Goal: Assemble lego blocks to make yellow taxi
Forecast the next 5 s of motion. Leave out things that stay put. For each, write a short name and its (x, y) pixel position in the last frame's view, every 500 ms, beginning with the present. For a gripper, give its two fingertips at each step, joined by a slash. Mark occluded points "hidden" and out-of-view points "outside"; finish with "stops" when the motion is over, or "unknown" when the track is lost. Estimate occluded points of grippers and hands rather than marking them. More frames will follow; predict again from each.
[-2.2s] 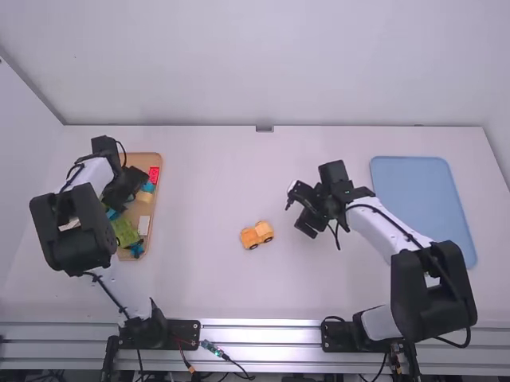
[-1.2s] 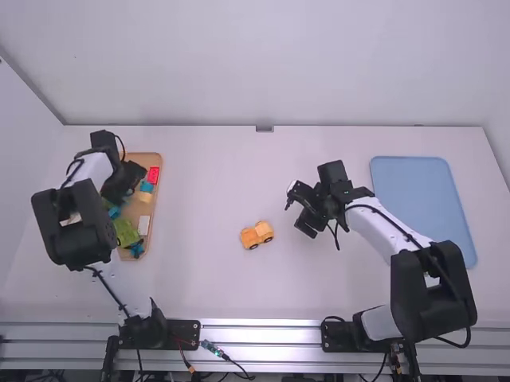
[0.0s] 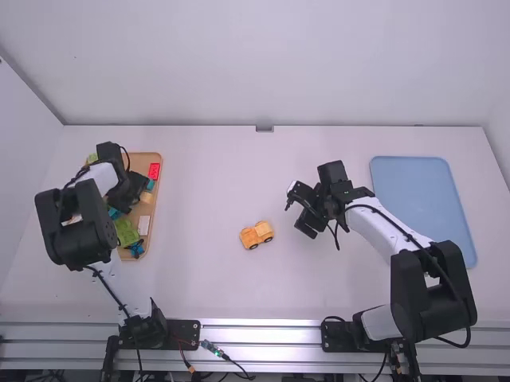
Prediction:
yellow square brick: (145, 197) (145, 199) (144, 201) (144, 202) (144, 203) (142, 202) hidden hidden (226, 237) stops
robot's left gripper: (130, 208)/(143, 188) (135, 206)/(143, 194) (137, 206)/(143, 197) (138, 205)/(142, 198) (138, 204)/(142, 199) (133, 200)/(138, 194) (153, 198)/(159, 194) (216, 212)/(222, 215) (226, 238)/(226, 244) (223, 236)/(222, 243) (224, 223)/(220, 252)
robot's right gripper: (297, 226)/(311, 199) (297, 226)/(311, 199) (297, 227)/(311, 200) (297, 228)/(311, 200) (297, 227)/(311, 200) (297, 226)/(311, 199) (297, 226)/(311, 199) (297, 228)/(311, 201) (299, 227)/(314, 200) (297, 228)/(310, 200) (290, 239)/(293, 208)

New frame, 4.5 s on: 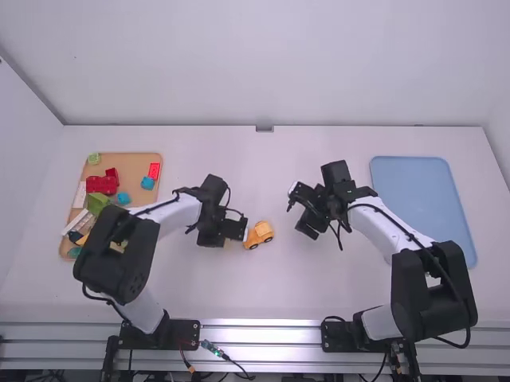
yellow toy car base: (257, 236) (257, 236) (257, 236) (257, 236) (257, 236) (256, 236) (258, 236) (263, 237) (268, 239) stops
robot's left gripper: (223, 236)/(222, 243) (224, 223)/(220, 252) (225, 209)/(222, 242) (222, 212)/(221, 247) (222, 215)/(221, 250) (221, 214)/(220, 249) (221, 211)/(220, 246) (220, 208)/(221, 242) (222, 212)/(223, 245) (227, 216)/(227, 247) (225, 227)/(225, 250)
robot's right gripper: (297, 228)/(310, 200) (290, 239)/(293, 208) (281, 243)/(275, 210) (273, 241)/(265, 211) (264, 249)/(252, 222) (260, 244)/(255, 229) (262, 239)/(258, 224) (267, 243)/(266, 227) (267, 246)/(269, 229) (270, 255)/(271, 228) (271, 254)/(273, 225)

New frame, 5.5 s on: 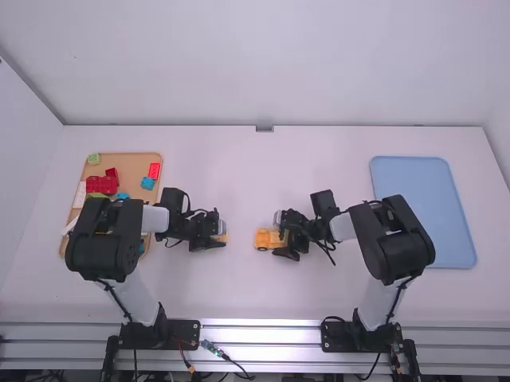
yellow square brick: (221, 236) (223, 235) (231, 228) (241, 229) (253, 232) (262, 234) stops
robot's left gripper: (225, 232)/(225, 245) (226, 233)/(226, 241) (232, 227)/(232, 235) (258, 228)/(258, 236) (265, 230)/(265, 238) (265, 232)/(266, 239) (267, 230)/(267, 238) (266, 232)/(266, 240) (265, 221)/(265, 250) (266, 220)/(266, 230) (267, 230)/(267, 230)
robot's right gripper: (273, 252)/(276, 224) (273, 252)/(276, 224) (273, 252)/(276, 224) (273, 251)/(276, 224) (272, 249)/(274, 225) (270, 248)/(270, 227) (269, 247)/(269, 230) stops

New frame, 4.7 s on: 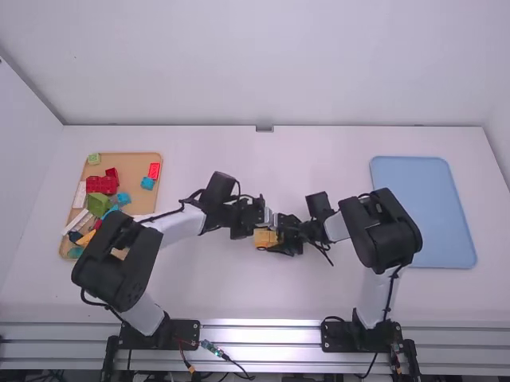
robot's left gripper: (267, 225)/(267, 225) (265, 226)/(265, 226) (264, 231)/(264, 231) (266, 237)/(266, 237) (266, 238)/(266, 238) (259, 231)/(259, 231) (230, 180)/(239, 212) (229, 179)/(239, 211) (225, 180)/(236, 211) (219, 177)/(231, 207) (152, 181)/(182, 194)
robot's right gripper: (267, 248)/(267, 231) (267, 248)/(267, 231) (267, 249)/(267, 231) (267, 249)/(267, 231) (267, 249)/(267, 231) (267, 249)/(267, 231) (267, 249)/(267, 229) (267, 253)/(268, 225) (283, 260)/(284, 232) (303, 242)/(314, 216) (304, 220)/(318, 194)

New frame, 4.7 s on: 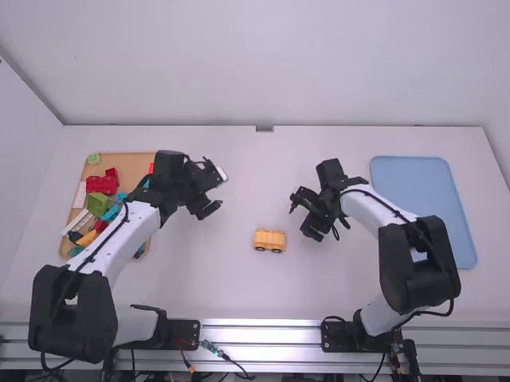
robot's left gripper: (201, 173)/(219, 200) (113, 198)/(147, 198) (71, 239)/(94, 212) (84, 246)/(95, 213) (89, 254)/(91, 227) (95, 258)/(91, 235) (95, 255)/(93, 236) (91, 253)/(89, 233) (95, 258)/(94, 238) (91, 249)/(92, 234) (96, 247)/(96, 234)
robot's right gripper: (306, 234)/(319, 208) (303, 217)/(318, 191) (303, 210)/(318, 184) stops

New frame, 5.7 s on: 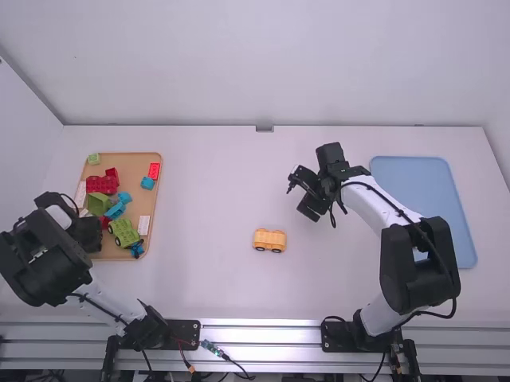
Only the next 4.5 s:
yellow curved brick: hidden hidden hidden hidden hidden hidden (181, 182) (228, 196) hidden (256, 198)
robot's left gripper: (99, 249)/(99, 236) (98, 248)/(98, 240) (97, 249)/(98, 242) (97, 249)/(98, 245) (93, 245)/(93, 240) (98, 211)/(100, 207) (187, 189)/(192, 191) (222, 198)/(226, 203) (233, 193)/(236, 198) (244, 196)/(247, 200)
robot's right gripper: (302, 211)/(317, 185) (302, 211)/(317, 185) (302, 211)/(317, 185) (302, 211)/(317, 185) (301, 208)/(317, 182) (293, 200)/(311, 176) (277, 188)/(296, 171) (272, 189)/(282, 178) (265, 196)/(269, 188) (258, 197)/(263, 190)

